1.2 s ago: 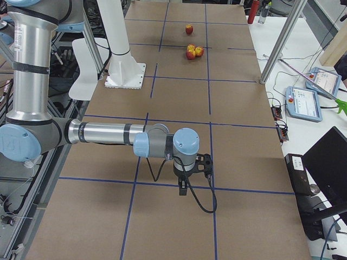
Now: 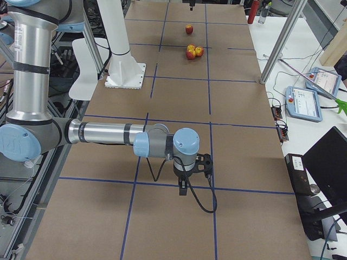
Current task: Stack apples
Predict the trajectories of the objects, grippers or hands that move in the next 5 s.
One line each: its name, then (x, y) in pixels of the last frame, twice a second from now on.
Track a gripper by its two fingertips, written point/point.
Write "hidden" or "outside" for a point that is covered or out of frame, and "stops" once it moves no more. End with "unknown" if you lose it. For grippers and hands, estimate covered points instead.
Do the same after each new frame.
red-yellow apple: (189, 29) (189, 29) (189, 29) (189, 29) (191, 28) (192, 30) (190, 40) (191, 44) (192, 44) stops
right gripper: (191, 10)/(192, 6) (191, 17)/(191, 13) (190, 24)/(190, 20) (189, 31)/(189, 27) (191, 29)/(191, 26) (192, 31)/(192, 27) (191, 41)/(191, 37) (192, 45)/(192, 41) (193, 46)/(193, 41) (195, 46)/(194, 42) (196, 47)/(195, 42)

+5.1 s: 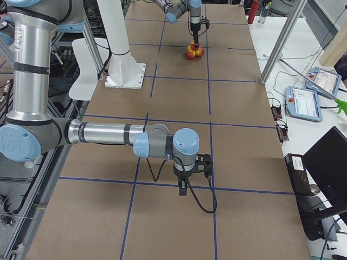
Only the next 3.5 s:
right gripper: (196, 47)/(196, 42) (198, 31)/(198, 26) (201, 14)/(201, 10) outside outside outside outside outside

